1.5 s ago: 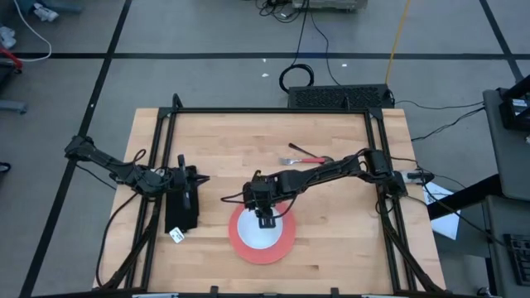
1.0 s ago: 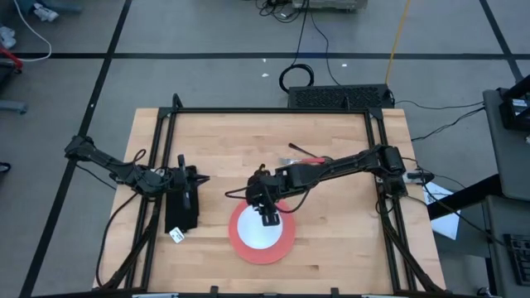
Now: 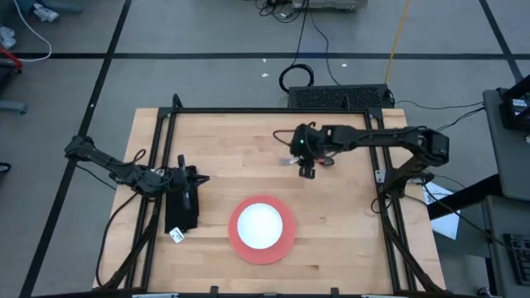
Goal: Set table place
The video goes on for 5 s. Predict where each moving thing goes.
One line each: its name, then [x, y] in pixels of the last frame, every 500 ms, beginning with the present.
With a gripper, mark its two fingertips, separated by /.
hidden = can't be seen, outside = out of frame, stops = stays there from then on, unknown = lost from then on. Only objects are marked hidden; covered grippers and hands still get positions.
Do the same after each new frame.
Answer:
red-handled fork: [302, 161] [302, 161] [302, 161] [301, 161] [301, 162] [301, 164] [305, 169] [310, 186] [314, 204] [308, 208] [311, 210]
robot's right gripper: [296, 162]/[297, 155] [300, 161]/[301, 154] [303, 163]/[304, 156] [304, 164]/[305, 158] [304, 163]/[304, 161] [302, 165]/[302, 163] [307, 168]/[308, 167] [312, 187]/[313, 185] [316, 205]/[316, 203] [309, 211]/[310, 209] [311, 215]/[313, 213]

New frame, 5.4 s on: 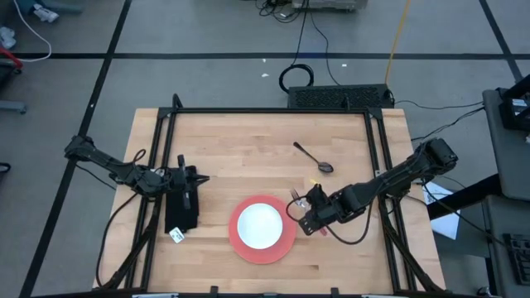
red-handled fork: [309, 212] [305, 216] [306, 219] [308, 221] stops
robot's right gripper: [310, 216]/[311, 215] [306, 220]/[307, 219] [308, 218]/[310, 217] [307, 220]/[309, 219] [312, 226]/[314, 225] stops

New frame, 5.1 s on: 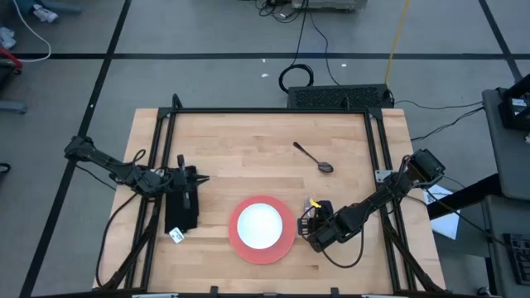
robot's right gripper: [308, 226]/[310, 226] [309, 227]/[310, 227] [307, 228]/[310, 227] [307, 228]/[309, 228] [307, 228]/[310, 227] [306, 228]/[310, 227] [299, 233]/[303, 232] [299, 231]/[303, 230] [299, 232]/[305, 230] [302, 230]/[308, 229] [301, 225]/[305, 222]

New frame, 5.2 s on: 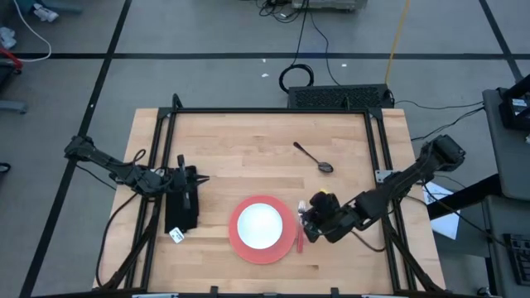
robot's left gripper: [210, 176]/[210, 178] [208, 171]/[208, 173] [204, 168]/[205, 170] [199, 157]/[199, 159] [194, 152]/[194, 153] [199, 161]/[199, 162] stops
robot's right gripper: [301, 217]/[303, 215] [309, 196]/[309, 195] [324, 186]/[324, 186] [331, 171]/[331, 171] [332, 171]/[332, 171] [330, 174]/[330, 174] [330, 173]/[330, 173] [330, 173]/[330, 173] [329, 171]/[329, 171] [324, 164]/[324, 164] [323, 161]/[323, 161]

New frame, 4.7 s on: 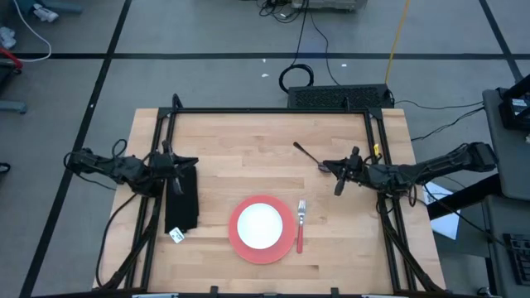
black spoon: [314, 157] [314, 157] [314, 157] [314, 157] [314, 157] [314, 157] [314, 157] [314, 157] [312, 158] [304, 156] [273, 172]
robot's right gripper: [323, 161]/[323, 161] [322, 165]/[322, 165] [315, 161]/[317, 158] [307, 161]/[311, 156] [309, 160]/[313, 156] [313, 160]/[317, 155] [312, 159]/[316, 155] [311, 161]/[314, 157] [313, 159]/[313, 159] [303, 157]/[303, 156] [276, 172]/[276, 172]

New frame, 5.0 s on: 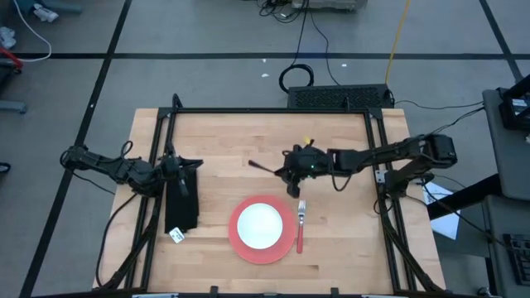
black spoon: [273, 172] [255, 192] [247, 206] [246, 214] [246, 217] [247, 216] [250, 215] [251, 217] stops
robot's right gripper: [276, 172]/[276, 172] [257, 191]/[257, 191] [252, 205]/[252, 205] [250, 218]/[251, 218] [250, 219]/[250, 218] [251, 217]/[251, 217] [253, 216]/[253, 216] [255, 217]/[255, 216] [256, 220]/[256, 220] stops

